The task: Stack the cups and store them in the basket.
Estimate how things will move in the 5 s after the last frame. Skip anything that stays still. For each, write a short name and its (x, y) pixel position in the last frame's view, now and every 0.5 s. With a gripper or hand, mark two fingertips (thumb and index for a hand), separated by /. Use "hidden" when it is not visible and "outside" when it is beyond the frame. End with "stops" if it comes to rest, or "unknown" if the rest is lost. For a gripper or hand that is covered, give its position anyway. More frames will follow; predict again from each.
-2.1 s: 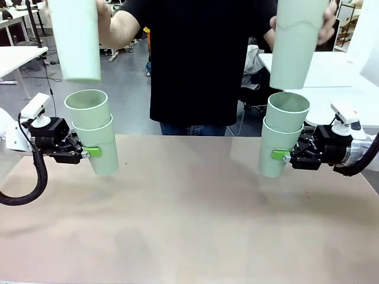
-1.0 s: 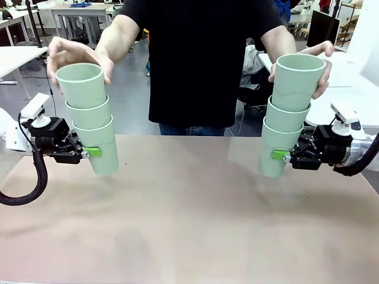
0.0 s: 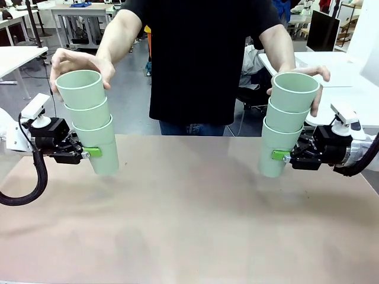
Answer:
hand on the left: (108, 88)/(53, 83) (158, 103)/(153, 105) (146, 132)/(142, 134) (150, 133)/(146, 135) (163, 133)/(159, 136) (179, 134)/(175, 137) (196, 135)/(191, 138) outside outside outside outside
hand on the right: (268, 93)/(327, 79) (262, 108)/(265, 114) (230, 129)/(233, 130) (225, 129)/(229, 130) (223, 124)/(227, 125) (227, 119)/(230, 120) (227, 107)/(230, 107) (239, 109)/(243, 110) (258, 104)/(265, 105) (289, 86)/(302, 87) (320, 68)/(339, 70)

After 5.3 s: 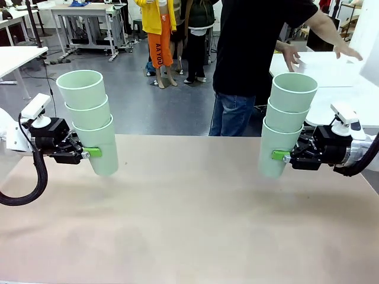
white plastic basket: (323, 69) (314, 65) (302, 58) (291, 55) (282, 64) (255, 78) (216, 94) (193, 116) (188, 129) stops
hand on the left: (298, 57)/(293, 72) (293, 46)/(286, 57) (296, 43)/(292, 52) (294, 52)/(296, 62) (265, 58)/(269, 70) (225, 65)/(225, 76) (177, 74)/(170, 82) (148, 88)/(136, 99) (140, 98)/(129, 113) (138, 100)/(129, 117) (137, 103)/(127, 120)
hand on the right: (338, 57)/(361, 59) (335, 62)/(348, 64) (313, 51)/(318, 55) (286, 33)/(289, 38) (294, 42)/(297, 45) (283, 54)/(286, 60) (257, 70)/(262, 80) (245, 88)/(249, 102) (243, 98)/(246, 114) (245, 98)/(248, 114) (245, 96)/(249, 112)

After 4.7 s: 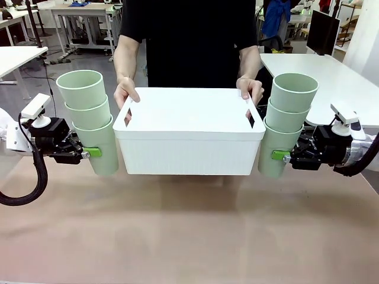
light green cup: (88, 108) (88, 108) (88, 108) (82, 95) (86, 57) (126, 43) (181, 72) (196, 97) (205, 121) (204, 135) (203, 149)
light green cup: (93, 126) (93, 126) (93, 126) (87, 114) (86, 81) (116, 66) (161, 85) (176, 105) (185, 125) (185, 139) (184, 153)
light green cup: (98, 144) (98, 144) (98, 144) (92, 134) (87, 106) (106, 88) (141, 98) (156, 112) (165, 130) (165, 143) (164, 157)
hand on the left: (138, 100)/(129, 117) (136, 106)/(128, 123) (136, 111)/(129, 129) (136, 112)/(128, 131) (136, 112)/(128, 131) (137, 112)/(129, 130) (139, 111)/(131, 130) (136, 109)/(129, 130) (137, 109)/(129, 128) (138, 111)/(129, 129) (138, 112)/(130, 130)
hand on the right: (246, 98)/(249, 114) (245, 92)/(249, 109) (245, 88)/(249, 106) (245, 90)/(249, 109) (245, 91)/(249, 110) (246, 93)/(250, 112) (248, 95)/(250, 114) (247, 94)/(250, 113) (246, 92)/(249, 110) (246, 95)/(248, 112) (246, 97)/(248, 114)
robot's left gripper: (101, 152)/(113, 132) (101, 152)/(113, 132) (101, 152)/(113, 132) (100, 148)/(111, 129) (82, 108)/(97, 91) (118, 90)/(126, 76) (153, 110)/(156, 96) (169, 125)/(169, 111) (176, 143)/(176, 129) (177, 158)/(176, 144) (177, 159)/(177, 144)

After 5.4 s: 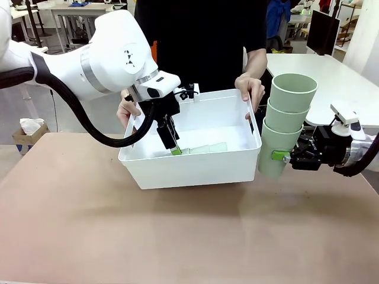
light green cup: (288, 111) (288, 111) (288, 111) (288, 111) (288, 111) (288, 111) (288, 100) (287, 74) (265, 62) (228, 60) (213, 65)
light green cup: (282, 128) (282, 128) (282, 128) (282, 128) (282, 128) (282, 128) (284, 119) (286, 96) (270, 84) (242, 81) (230, 83)
light green cup: (278, 147) (278, 147) (278, 147) (278, 147) (278, 147) (278, 147) (280, 138) (285, 117) (275, 105) (255, 100) (248, 101)
white plastic basket: (192, 139) (192, 138) (190, 136) (186, 133) (181, 132) (182, 133) (183, 133) (183, 133) (185, 133) (187, 134) (189, 134)
hand on the left: (139, 114)/(131, 131) (139, 111)/(131, 129) (136, 103)/(129, 122) (133, 93)/(124, 112) (130, 87)/(120, 105) (130, 87)/(121, 106) (131, 86)/(121, 104) (132, 86)/(122, 104) (133, 86)/(123, 104) (135, 86)/(125, 105) (137, 86)/(127, 105)
hand on the right: (245, 99)/(248, 116) (247, 99)/(249, 116) (247, 100)/(248, 117) (246, 102)/(245, 121) (245, 104)/(241, 125) (246, 105)/(242, 126) (247, 106)/(242, 126) (248, 109)/(242, 127) (250, 110)/(243, 128) (252, 111)/(246, 129) (255, 111)/(247, 129)
robot's left gripper: (178, 156)/(178, 140) (173, 130)/(176, 117) (102, 84)/(121, 73) (36, 106)/(58, 89) (39, 112)/(59, 95) stops
robot's right gripper: (266, 136)/(271, 153) (266, 136)/(271, 153) (266, 136)/(271, 153) (266, 136)/(271, 153) (266, 136)/(271, 153) (266, 136)/(271, 153) (266, 136)/(271, 153) (277, 111)/(279, 129) (267, 84)/(263, 102) (241, 84)/(234, 102) (239, 87)/(233, 105)

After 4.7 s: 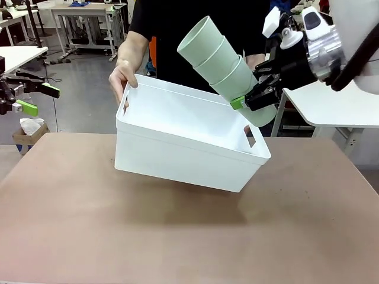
light green cup: (213, 60) (209, 69) (188, 81) (176, 98) (176, 114) (177, 122) (180, 123) (184, 125) (185, 128) (187, 130) (189, 128)
light green cup: (230, 79) (226, 85) (207, 93) (196, 104) (194, 119) (194, 125) (197, 127) (201, 129) (203, 132) (205, 133) (207, 130)
light green cup: (248, 98) (244, 102) (227, 104) (215, 111) (213, 123) (212, 129) (214, 131) (217, 134) (220, 137) (223, 136) (225, 132)
white plastic basket: (188, 134) (190, 134) (193, 135) (194, 133) (193, 132) (193, 132) (193, 133) (194, 134) (195, 133) (195, 131) (196, 128)
hand on the right: (253, 111)/(246, 129) (256, 111)/(248, 130) (257, 110)/(250, 129) (258, 107)/(251, 128) (257, 106)/(251, 126) (256, 107)/(250, 127) (256, 108)/(250, 128) (256, 109)/(249, 129) (256, 107)/(251, 127) (255, 99)/(253, 120) (256, 91)/(255, 112)
robot's right gripper: (238, 87)/(231, 105) (237, 93)/(230, 111) (219, 94)/(211, 112) (208, 105)/(202, 123) (206, 120)/(201, 138) (206, 124)/(201, 143) (206, 121)/(201, 142) (210, 103)/(204, 124) (230, 79)/(222, 97) (277, 70)/(270, 85) (301, 88)/(299, 102)

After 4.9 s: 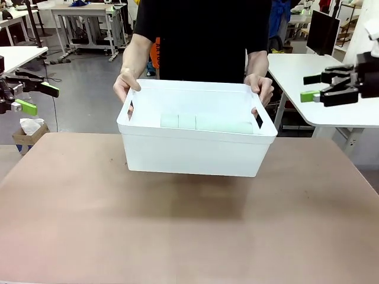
light green cup: (189, 128) (189, 129) (191, 124) (195, 115) hidden hidden hidden hidden hidden hidden hidden
light green cup: (207, 130) (207, 131) (208, 125) (211, 117) hidden hidden hidden hidden hidden hidden hidden
light green cup: (224, 132) (225, 132) (226, 127) (227, 118) hidden hidden hidden hidden hidden hidden hidden
white plastic basket: (195, 127) (196, 128) (199, 122) (204, 113) (234, 98) (274, 78) (305, 57) (325, 47) (328, 53) (327, 66) (327, 71)
hand on the left: (139, 89)/(131, 109) (140, 90)/(131, 109) (142, 85)/(135, 104) (147, 78)/(142, 95) (181, 70)/(187, 86) (233, 57)/(250, 73) (283, 40)/(302, 54) (316, 32)/(332, 42) (332, 41)/(344, 49) (335, 58)/(344, 67) (335, 63)/(344, 72)
hand on the right: (256, 91)/(254, 111) (256, 92)/(254, 112) (256, 88)/(255, 107) (255, 80)/(256, 98) (267, 65)/(273, 75) (283, 47)/(293, 49) (293, 31)/(304, 31) (300, 26)/(309, 24) (302, 33)/(311, 31) (305, 47)/(314, 46) (307, 51)/(315, 51)

